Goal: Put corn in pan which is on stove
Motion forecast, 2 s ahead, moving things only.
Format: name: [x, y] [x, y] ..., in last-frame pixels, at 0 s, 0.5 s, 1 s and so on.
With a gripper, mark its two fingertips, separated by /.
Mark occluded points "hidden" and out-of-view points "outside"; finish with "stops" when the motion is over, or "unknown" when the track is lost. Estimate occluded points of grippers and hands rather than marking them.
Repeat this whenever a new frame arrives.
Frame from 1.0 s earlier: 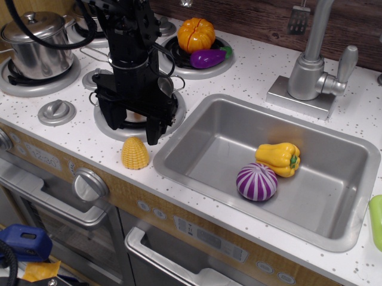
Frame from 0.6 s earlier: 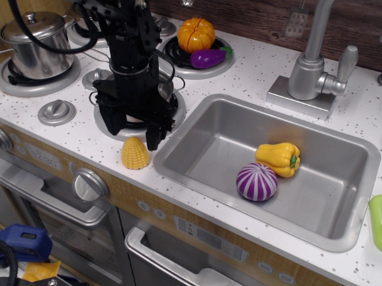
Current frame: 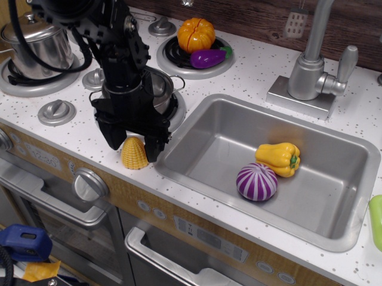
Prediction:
yellow toy corn: [135, 154] [133, 155] [119, 105] [125, 77] [133, 80]
black robot gripper: [115, 148]/[152, 161] [118, 156]/[146, 165] [103, 104]/[131, 117] [112, 77]/[132, 90] [119, 80]/[139, 94]

